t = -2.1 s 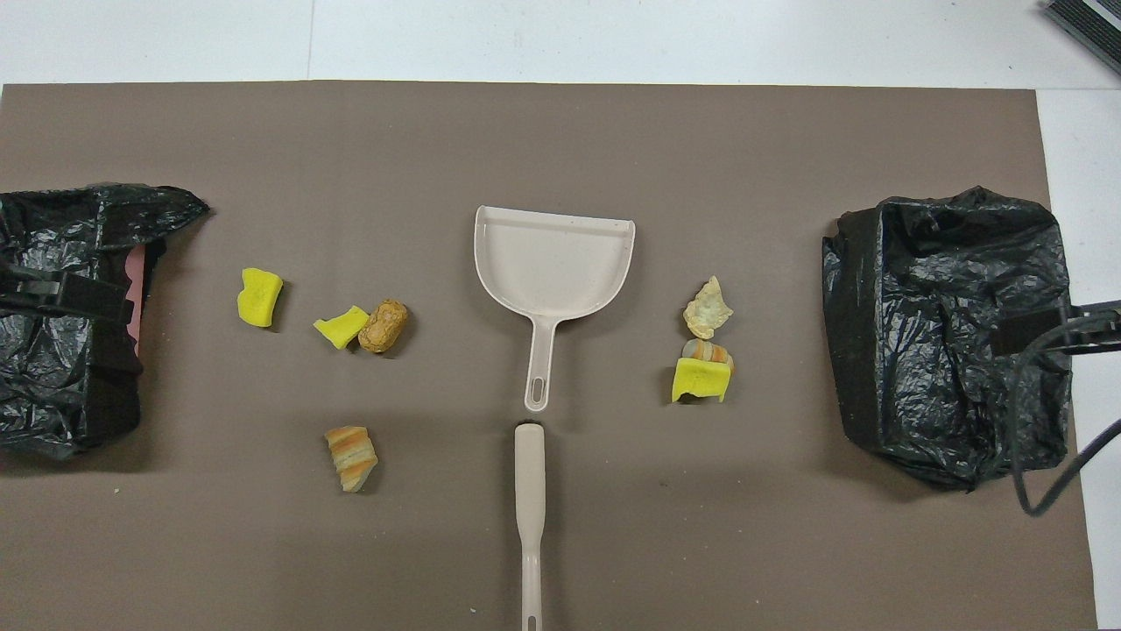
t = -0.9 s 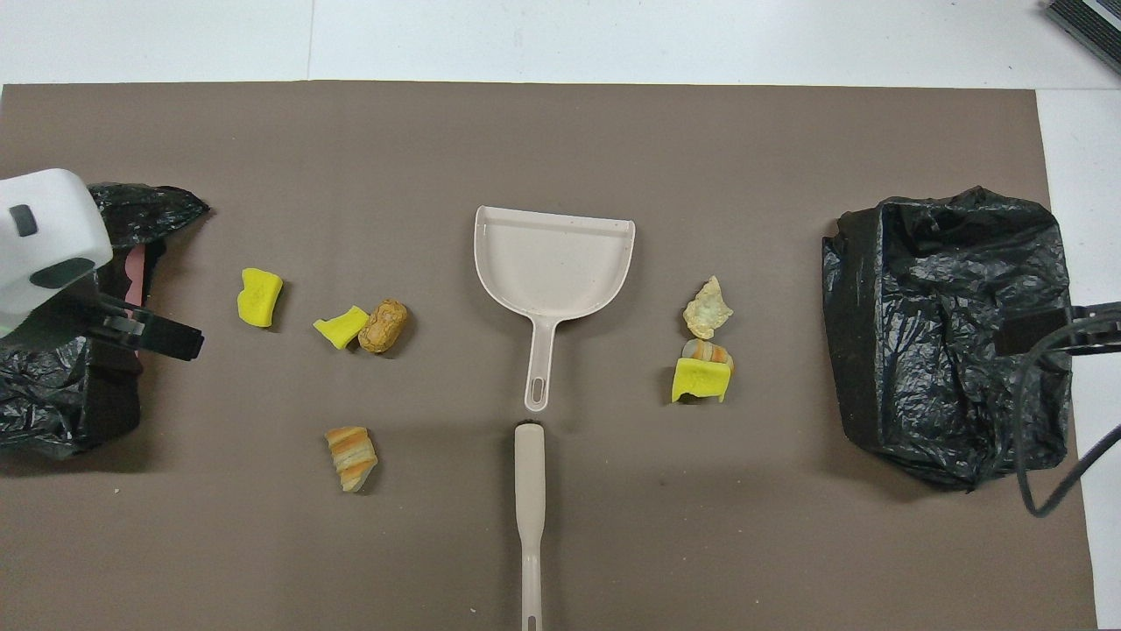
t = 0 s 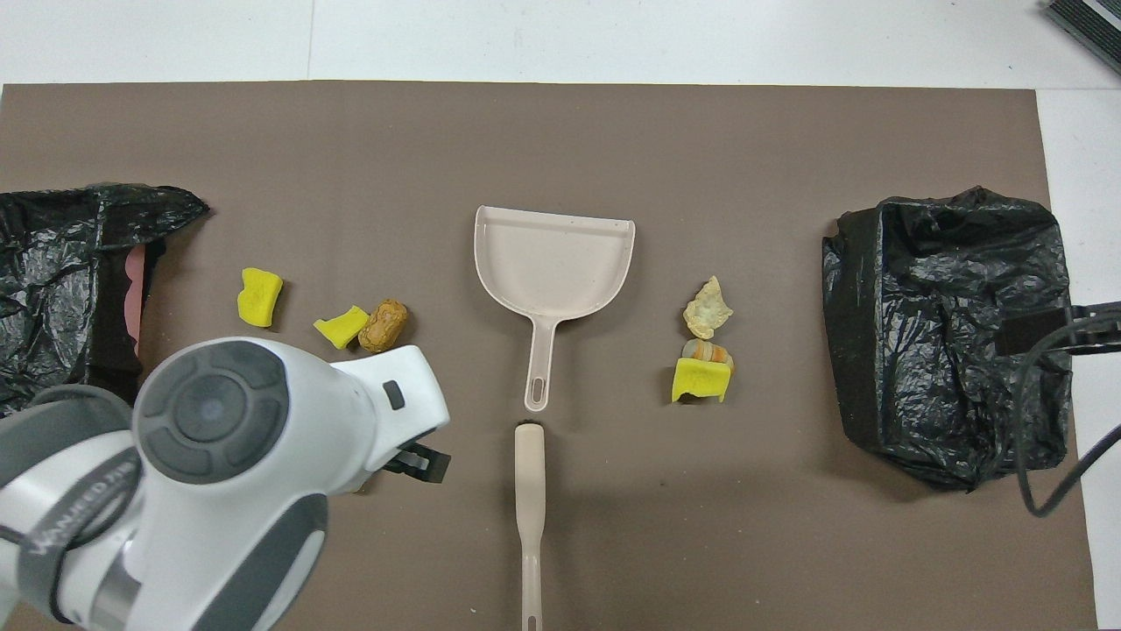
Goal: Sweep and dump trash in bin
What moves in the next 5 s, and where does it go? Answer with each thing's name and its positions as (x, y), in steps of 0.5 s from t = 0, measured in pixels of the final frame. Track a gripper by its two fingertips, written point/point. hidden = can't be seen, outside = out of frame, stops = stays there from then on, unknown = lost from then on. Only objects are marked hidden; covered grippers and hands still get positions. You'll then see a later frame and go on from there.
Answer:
beige hand brush: (529, 526) (529, 526) (529, 526) (529, 526) (529, 526) (529, 526) (529, 527) (521, 531) (477, 527) (429, 516) (391, 514)
robot's left gripper: (419, 455)/(342, 426) (502, 496)/(433, 473) (556, 565)/(489, 546) (558, 581)/(493, 560) (566, 591)/(503, 574) (553, 586)/(513, 576) (544, 583)/(520, 577) (528, 587)/(508, 585) (487, 579)/(467, 581) (439, 556)/(418, 558) (415, 548)/(394, 556)
robot's right gripper: (1109, 337)/(1005, 342) (1109, 337)/(1005, 342) (1108, 337)/(1004, 342) (1107, 337)/(1003, 342) (1107, 337)/(1003, 342) (1107, 337)/(1003, 342) (1107, 337)/(1003, 342) (1107, 337)/(1003, 342) (1107, 337)/(1003, 342) (1087, 335)/(985, 347) (841, 345)/(751, 346)

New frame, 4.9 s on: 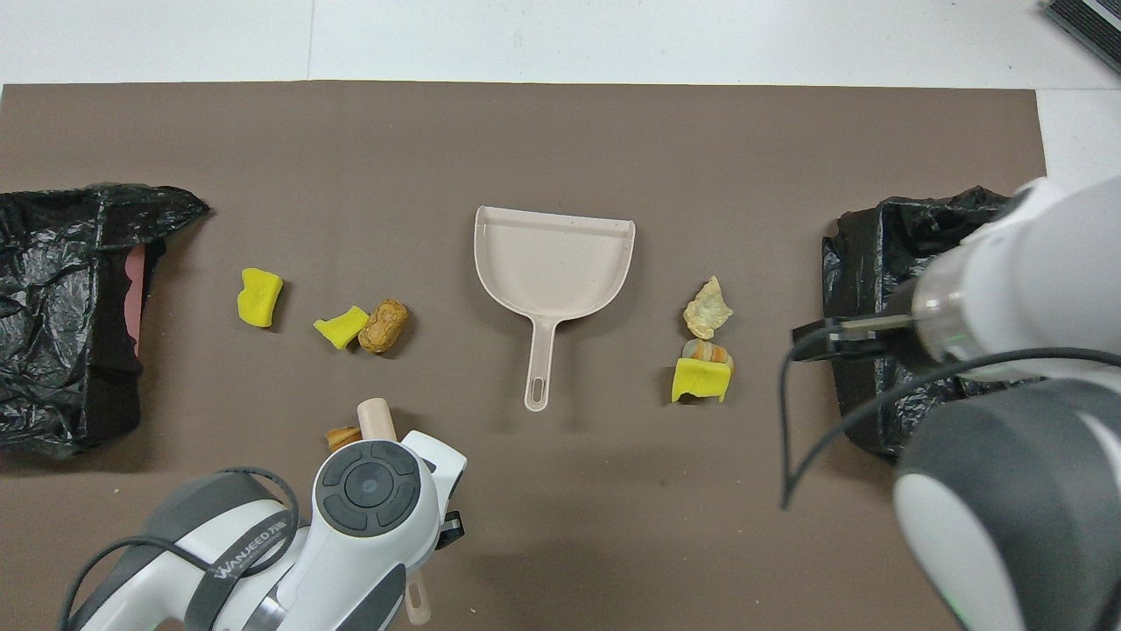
beige dustpan: (552, 289) (552, 289) (552, 289) (552, 289) (565, 291) (547, 307) (529, 331) (509, 344) (495, 344) stops
beige hand brush: (396, 510) (360, 541) (344, 513) (353, 447) (341, 388) (263, 336) (205, 304) (201, 300) (260, 329) (338, 366) (440, 404)
oblong yellow sponge piece: (259, 296) (259, 296) (259, 296) (259, 296) (259, 296) (259, 296) (259, 296) (267, 306) (301, 333) (335, 352) hidden
small yellow sponge wedge: (342, 326) (342, 326) (342, 326) (345, 318) (356, 281) (359, 284) (359, 284) (359, 284) (364, 286) (414, 304) (515, 338)
brown nugget: (384, 326) (384, 326) (384, 326) (384, 326) (397, 288) (398, 286) (398, 286) (398, 286) (401, 286) (433, 293) (500, 307)
striped croissant piece: (350, 457) (350, 457) (354, 452) (369, 389) (378, 341) (378, 338) (378, 338) (378, 338) (379, 339) (416, 354) (500, 385)
robot's left gripper: (417, 547)/(396, 554) (390, 579)/(369, 591) (372, 550)/(353, 559) (379, 484)/(360, 490) (361, 428)/(341, 432) (257, 385)/(236, 386) (165, 340)/(144, 336) (183, 337)/(165, 331) (245, 375)/(228, 366) (324, 406)/(310, 395) (412, 452)/(398, 439)
robot's right gripper: (883, 344)/(790, 348) (645, 348)/(573, 331) (569, 378)/(504, 363) (579, 370)/(515, 359) (559, 372)/(535, 367) (582, 375)/(559, 381) (637, 375)/(626, 397) (604, 371)/(595, 391) (590, 375)/(580, 396) stops

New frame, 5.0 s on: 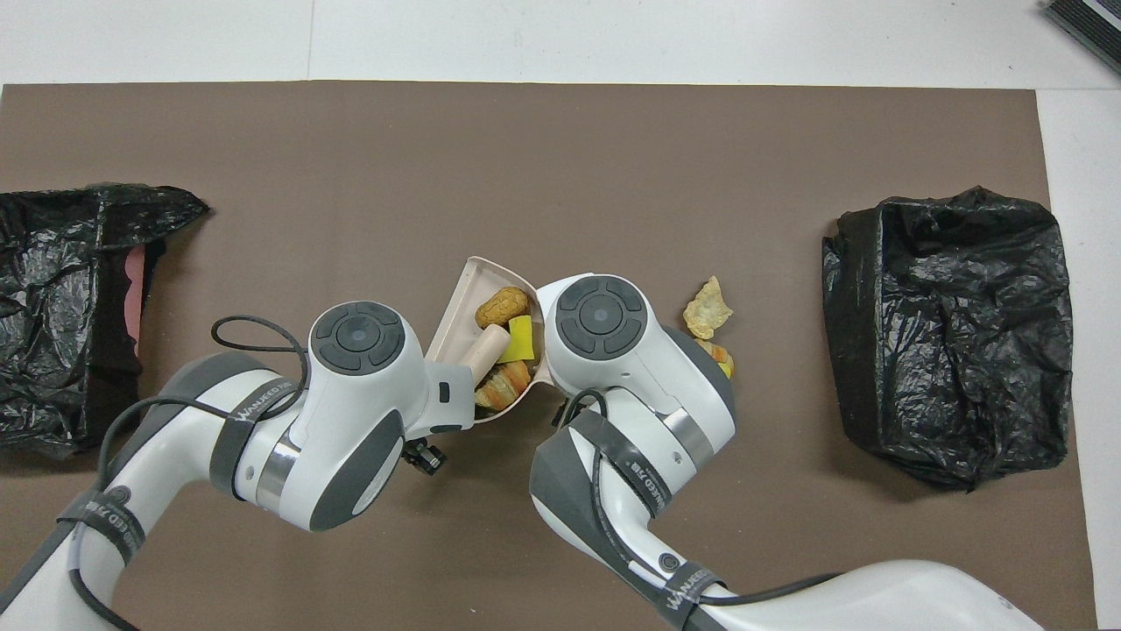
beige dustpan: (496, 344) (496, 344) (492, 345) (492, 349) (517, 316) (664, 284) (849, 301) (1001, 345) (1038, 347) (1037, 359) (972, 365)
beige hand brush: (441, 405) (398, 393) (418, 382) (325, 350) (314, 380) (360, 440) (410, 488) (439, 507) (447, 512) stops
oblong yellow sponge piece: hidden (438, 405) (429, 393) (424, 396) (439, 362) (581, 337) (764, 362) (915, 410) (929, 413) (917, 411) (916, 412)
small yellow sponge wedge: (517, 338) (505, 335) (504, 335) (504, 336) (524, 302) (667, 269) (844, 284) (988, 320) (1000, 312) (963, 306) hidden
brown nugget: (501, 307) (494, 300) (496, 300) (491, 303) (508, 267) (640, 231) (806, 249) (938, 294) (932, 297) (905, 294) hidden
striped croissant piece: (501, 386) (494, 384) (491, 386) (490, 389) (510, 355) (657, 327) (840, 343) (991, 377) (975, 369) (925, 352) hidden
robot's left gripper: (412, 452)/(398, 440) (376, 441)/(360, 430) (395, 435)/(379, 424) (311, 401)/(293, 394) (300, 429)/(283, 423) (356, 481)/(338, 477) (436, 554)/(416, 554) (462, 553)/(428, 555) (465, 465)/(397, 480) (417, 380)/(344, 387) (353, 321)/(277, 330)
robot's right gripper: (591, 377)/(581, 398) (590, 378)/(580, 399) (590, 378)/(580, 398) (591, 376)/(582, 397) (617, 342)/(608, 364) (766, 303)/(758, 328) (1025, 316)/(1022, 343) outside outside outside outside

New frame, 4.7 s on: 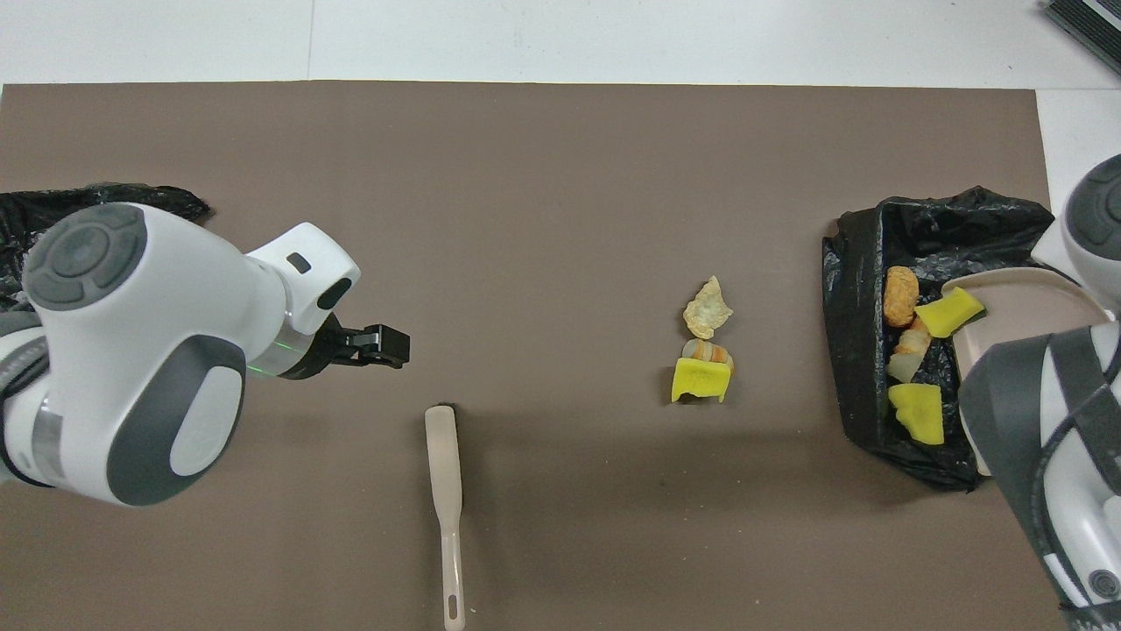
beige dustpan: (1040, 368) (919, 362) (794, 348) (658, 310) (545, 283) (524, 283) stops
small yellow sponge wedge: (949, 312) hidden hidden hidden (771, 319) stops
robot's left gripper: (396, 357)/(321, 362) (301, 301)/(226, 311) (177, 294)/(100, 300) (132, 297)/(41, 294) (120, 313)/(26, 310) (120, 326)/(26, 323) (123, 329)/(28, 325) (157, 334)/(60, 323) (298, 325)/(215, 299) (432, 316)/(362, 291) (520, 326)/(455, 306)
robot's right gripper: outside outside (911, 404)/(889, 430) (703, 364)/(676, 378) (553, 361)/(529, 361) (527, 347)/(500, 344) (523, 388)/(453, 394) (495, 503)/(423, 525) (488, 550)/(422, 576) (487, 556)/(425, 581) (470, 563)/(452, 570)

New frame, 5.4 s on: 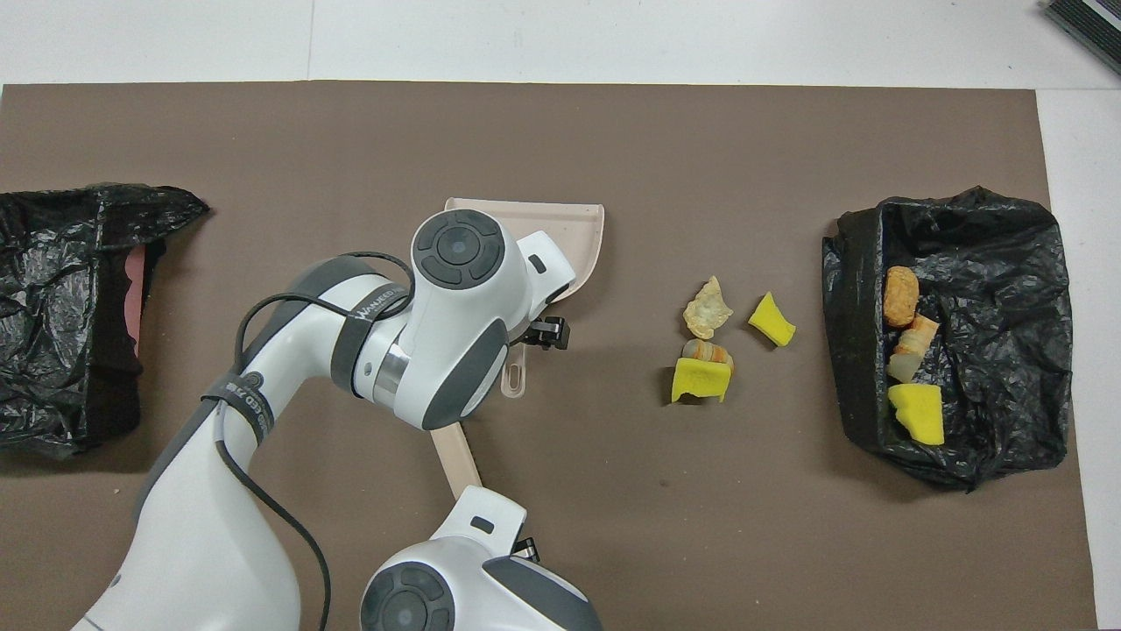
beige dustpan: (522, 279) (524, 277) (519, 262) (488, 241) (498, 279) (516, 327) (531, 364) (528, 354) (507, 326) (454, 295) (351, 277)
beige hand brush: (480, 515) (590, 498) (716, 433) (808, 363) (785, 358) (693, 395) (603, 427) (600, 414) (622, 437) (600, 490) (554, 513)
small yellow sponge wedge: (771, 319) (771, 319) (771, 319) (771, 319) (763, 323) (675, 356) (594, 386) hidden (555, 368) (494, 340) (386, 328)
pale pastry piece: (708, 310) (708, 310) (708, 310) (708, 310) (708, 310) (637, 334) (556, 354) (528, 335) (508, 310) (451, 278) (353, 258)
small striped bread piece: (708, 356) (708, 356) (708, 356) (708, 356) (708, 356) (644, 379) (569, 399) (542, 384) (523, 364) (460, 338) (351, 329)
square yellow sponge piece: (701, 379) (701, 379) (701, 379) (701, 379) (701, 379) (636, 397) (561, 411) (532, 391) (512, 366) (449, 335) (335, 319)
robot's left gripper: (544, 339)/(480, 328) (529, 342)/(503, 339) (511, 330)/(489, 327) (435, 316)/(417, 305) (407, 322)/(401, 301) (439, 370)/(437, 348) (448, 389)/(445, 367) (452, 383)/(449, 361) (432, 361)/(428, 340) (375, 317)/(372, 295) (247, 280)/(248, 257)
robot's right gripper: (504, 557)/(485, 565) (617, 555)/(597, 562) (741, 493)/(719, 498) (840, 407)/(819, 412) (809, 396)/(790, 401) (710, 440)/(691, 443) (616, 483)/(598, 486) (630, 472)/(609, 476) (669, 491)/(647, 497) (622, 598)/(598, 599) (558, 600)/(537, 601)

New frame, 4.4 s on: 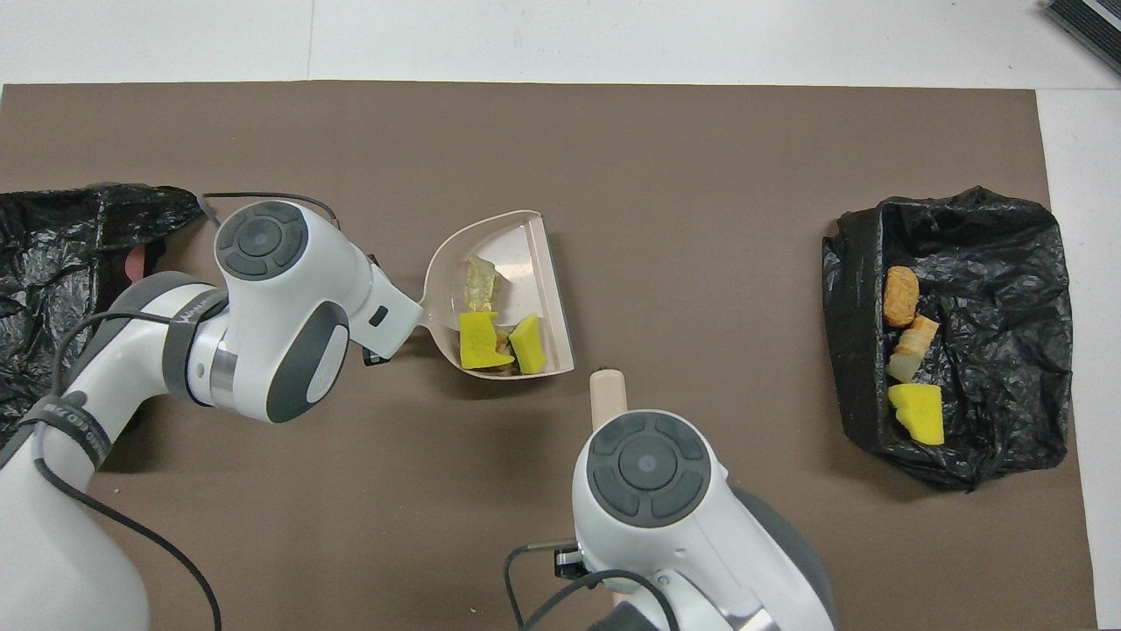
beige dustpan: (483, 300) (381, 282) (278, 265) (136, 291) (11, 303) (0, 305) hidden hidden hidden (67, 310) (191, 303)
beige hand brush: (613, 484) (567, 506) (522, 529) (515, 528) stops
small yellow sponge wedge: (526, 344) (418, 331) (310, 319) (160, 347) (26, 360) hidden hidden (17, 356) (19, 357) hidden hidden
pale pastry piece: (480, 284) (382, 264) (283, 244) (147, 269) (12, 278) hidden hidden (49, 307) (49, 307) hidden hidden
small striped bread piece: (492, 340) (383, 331) (273, 323) (121, 346) hidden hidden hidden hidden hidden hidden hidden
square yellow sponge piece: (482, 340) (368, 324) (254, 307) (102, 332) hidden hidden hidden (7, 328) (7, 328) hidden hidden
robot's left gripper: (392, 330)/(389, 309) (292, 285)/(292, 262) (161, 283)/(164, 258) (14, 301)/(20, 276) outside outside outside outside outside outside (73, 369)/(61, 344)
robot's right gripper: (636, 570)/(612, 571) (582, 605)/(559, 607) (534, 593)/(514, 593) (530, 587)/(511, 588) (532, 575)/(505, 577) (550, 539)/(487, 543) (702, 377)/(630, 382) (858, 302)/(778, 303) (1048, 303)/(953, 301) (1107, 312)/(1005, 316) (1116, 319)/(1014, 325)

